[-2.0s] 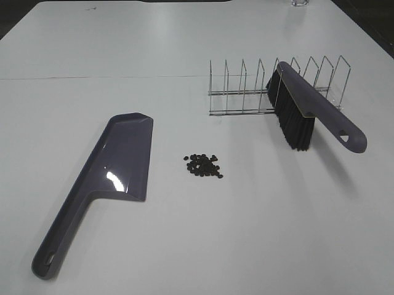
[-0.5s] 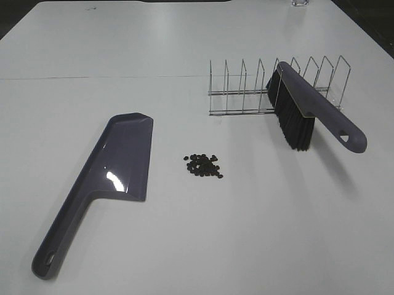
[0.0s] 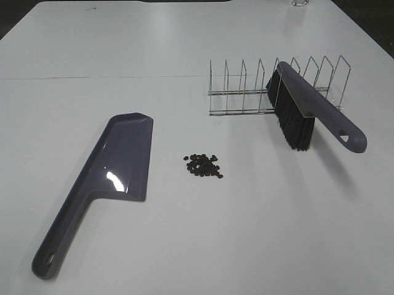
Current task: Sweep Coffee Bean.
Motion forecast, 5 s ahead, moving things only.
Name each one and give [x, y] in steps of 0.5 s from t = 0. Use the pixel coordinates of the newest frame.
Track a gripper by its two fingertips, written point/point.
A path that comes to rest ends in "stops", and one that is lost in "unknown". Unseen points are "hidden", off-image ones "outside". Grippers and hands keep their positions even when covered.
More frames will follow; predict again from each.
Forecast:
left gripper: outside outside outside outside outside outside outside [4, 204]/[49, 215] [26, 209]/[92, 218] [45, 216]/[98, 223] [59, 218]/[91, 223]

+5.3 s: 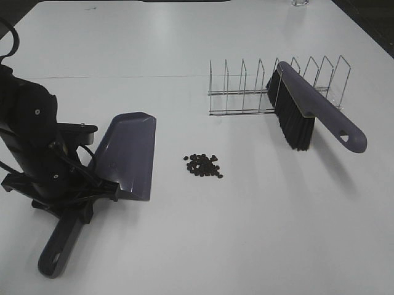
purple dustpan: [103, 185] [107, 189] [113, 192] [113, 192] [113, 192] [113, 192] [111, 193] [110, 194] [110, 194] [110, 193] [112, 191]
purple brush with black bristles: [309, 109] [309, 109] [309, 109] [309, 109] [309, 109] [309, 109] [309, 109] [310, 109] [313, 109] [321, 104] [320, 105]
left gripper: [66, 219]/[87, 224] [67, 223]/[88, 228] [73, 225]/[94, 230] [73, 225]/[94, 230] [73, 225]/[94, 230] [73, 225]/[94, 230] [71, 226]/[92, 232] [69, 227]/[90, 233] [69, 227]/[90, 233] [70, 227]/[91, 233] [73, 224]/[93, 230]
right gripper: outside outside outside outside [348, 87]/[393, 89] [277, 86]/[331, 84] [272, 102]/[322, 98] [275, 116]/[315, 111] [293, 115]/[311, 111] [297, 110]/[317, 106] [295, 111]/[316, 107]

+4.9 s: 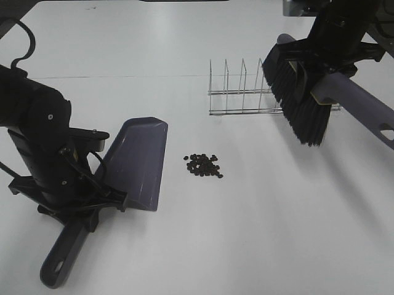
purple dustpan: [111, 192] [116, 187] [122, 183] stops
purple brush with black bristles: [326, 95] [304, 130] [282, 164] [220, 198] [177, 183] [168, 154] [178, 136] [217, 134] [256, 131] [255, 144] [209, 168]
dark coffee beans: [203, 166] [203, 166] [203, 166] [199, 166] hidden hidden [136, 171] stops
left gripper: [71, 226]/[92, 232] [76, 219]/[95, 226] [80, 212]/[98, 220] [81, 211]/[98, 219] [80, 211]/[98, 219] [80, 210]/[98, 219] [80, 210]/[98, 218] stops
right gripper: [300, 103]/[321, 98] [281, 134]/[302, 129] [262, 165]/[283, 161] [200, 189]/[222, 187] [159, 174]/[182, 176] [153, 148]/[176, 149] [162, 131]/[186, 131] [198, 130]/[221, 127] [233, 128]/[257, 124] [232, 141]/[255, 137] [189, 164]/[211, 162]

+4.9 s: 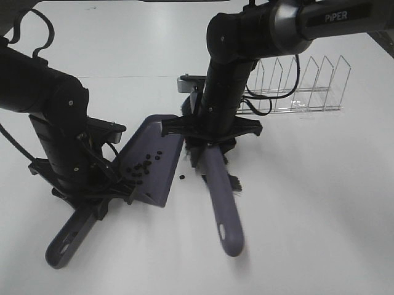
purple brush with black bristles: [215, 170] [169, 155] [173, 134] [184, 115] [199, 99] [218, 92] [260, 112] [338, 142] [342, 145] [339, 138] [331, 120]
right gripper: [194, 167]/[215, 164] [158, 147]/[178, 150] [157, 131]/[178, 132] [163, 118]/[185, 116] [175, 103]/[197, 100] [190, 94]/[214, 90] [229, 114]/[252, 109] [311, 147]/[331, 142] [321, 149]/[340, 144] [319, 142]/[338, 138] [308, 124]/[330, 121]

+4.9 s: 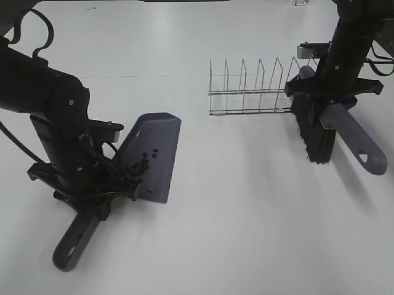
purple dustpan: [124, 182] [124, 182] [124, 182] [124, 182] [123, 182] [114, 184] [95, 178] [76, 172] [64, 167] [67, 167] [67, 167]
purple brush with black bristles: [332, 121] [326, 116] [319, 111] [315, 106] stops
dark coffee beans: [135, 168] [135, 168] [135, 168] [135, 168] [135, 168] [128, 168] [108, 163] [88, 158] [75, 154] stops
left gripper: [84, 213]/[103, 221] [84, 213]/[103, 221] [84, 213]/[103, 221] [84, 213]/[103, 221] [83, 213]/[102, 221] [74, 217]/[94, 223] [55, 210]/[76, 215] [36, 204]/[57, 208] [24, 200]/[46, 203] [24, 202]/[55, 204] [10, 185]/[55, 187]
right gripper: [311, 125]/[331, 122] [300, 119]/[327, 117] [289, 114]/[324, 111] [281, 107]/[323, 105] [289, 80]/[327, 82] [287, 68]/[325, 73] stops

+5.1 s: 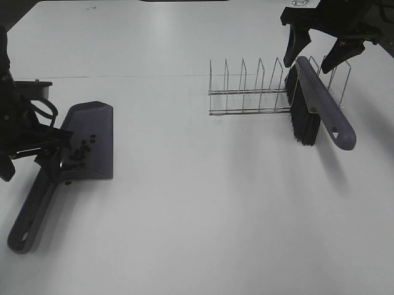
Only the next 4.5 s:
left gripper: [6, 181]/[54, 182] [0, 138]/[3, 141] outside outside outside outside outside outside outside outside
right gripper: [287, 67]/[324, 73] [297, 65]/[338, 71] [340, 66]/[387, 73] outside outside outside outside outside outside outside

